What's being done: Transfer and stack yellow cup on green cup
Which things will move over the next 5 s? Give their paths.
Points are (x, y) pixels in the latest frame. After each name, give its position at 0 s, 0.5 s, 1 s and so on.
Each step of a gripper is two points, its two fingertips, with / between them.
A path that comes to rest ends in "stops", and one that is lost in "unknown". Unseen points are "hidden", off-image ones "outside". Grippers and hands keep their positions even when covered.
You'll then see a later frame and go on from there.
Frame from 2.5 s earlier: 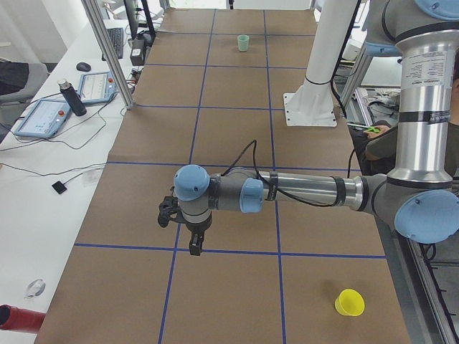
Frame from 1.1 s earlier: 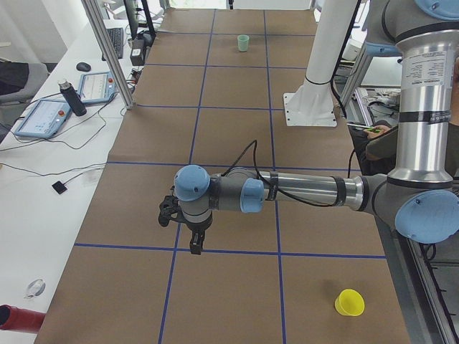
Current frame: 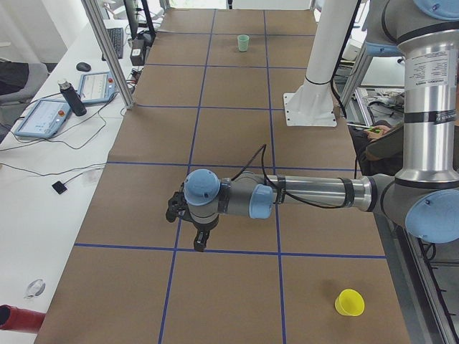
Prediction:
robot's left gripper: (203, 244)/(211, 219) (204, 243)/(213, 219) (209, 246)/(216, 221) (210, 245)/(217, 220) (215, 236)/(212, 212) (219, 240)/(207, 221) (235, 265)/(217, 252) (262, 278)/(238, 275) (299, 292)/(273, 298) (319, 281)/(296, 291) (331, 278)/(310, 291)

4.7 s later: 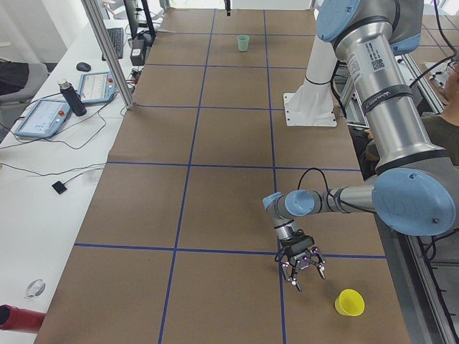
yellow cup: (349, 302) (349, 302) (349, 302) (349, 302) (349, 302) (351, 306) (355, 318) (359, 330) hidden hidden hidden
robot's left gripper: (322, 279)/(300, 290) (336, 278)/(316, 291) (344, 286)/(324, 301) (349, 285)/(330, 301) (352, 291)/(334, 308) (354, 297)/(336, 314) (355, 305)/(341, 317) (367, 323)/(352, 336) outside outside (256, 329)/(237, 320)

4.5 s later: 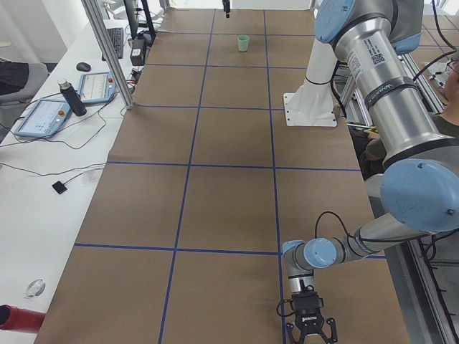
yellow cup: hidden hidden (171, 247) (169, 192) (166, 137) (179, 113) (195, 93) (210, 74) (216, 70) (220, 69) (222, 69)
robot's left gripper: outside (248, 323)/(229, 314) (178, 255)/(166, 244) (152, 189)/(146, 178) (172, 128)/(173, 119) (193, 98)/(199, 90) (205, 84)/(213, 76) (210, 79)/(218, 71) (216, 75)/(225, 68) stops
robot's right gripper: (228, 20)/(226, 14) (228, 20)/(226, 14) (229, 21)/(226, 15) (228, 21)/(225, 15) (221, 23)/(217, 17) (216, 28)/(210, 23) (215, 41)/(208, 36) (213, 52)/(208, 47) (211, 58)/(209, 54) (210, 59)/(210, 57) (214, 65)/(214, 62)

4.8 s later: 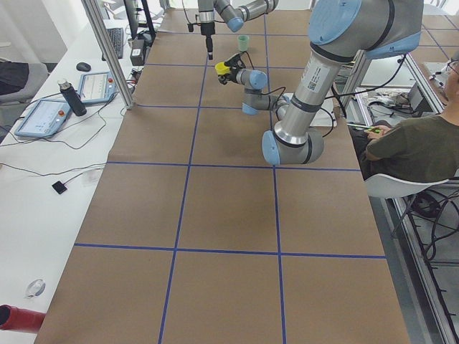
yellow cup: (222, 69) (222, 68) (222, 68) (223, 67) (223, 66) (221, 53) (220, 37) (235, 29) (239, 28) (241, 29) (242, 31)
robot's left gripper: (220, 76)/(229, 69) (220, 75)/(229, 68) (220, 75)/(229, 68) (220, 75)/(229, 68) (220, 74)/(231, 65) (220, 72)/(232, 63) (218, 73)/(230, 63) (217, 74)/(228, 65) (215, 77)/(226, 67) (212, 82)/(223, 72) (212, 83)/(223, 73)
robot's right gripper: (212, 62)/(212, 60) (217, 67)/(216, 64) (219, 68)/(219, 66) (220, 68)/(220, 67) (221, 67)/(221, 67) (215, 53)/(215, 53) (219, 33)/(219, 33) (235, 26)/(235, 26) (240, 24)/(240, 24) stops

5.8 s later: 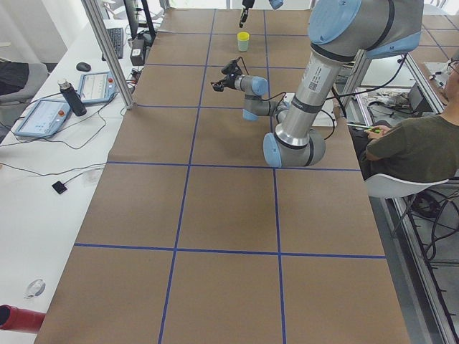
robot's left gripper: (212, 83)/(223, 73) (201, 101)/(210, 89) (176, 128)/(183, 116) (151, 156)/(160, 143) (149, 198)/(162, 181) (150, 219)/(160, 197) (164, 240)/(174, 215) (180, 243)/(190, 218) (195, 250)/(202, 224) (194, 248)/(201, 223) (191, 246)/(199, 221)
robot's right gripper: (240, 30)/(240, 28) (237, 31)/(236, 27) (220, 35)/(219, 30) (204, 30)/(204, 24) (204, 21)/(204, 15) (209, 15)/(208, 9) (213, 13)/(213, 7) (218, 12)/(217, 7) (219, 12)/(218, 7) stops

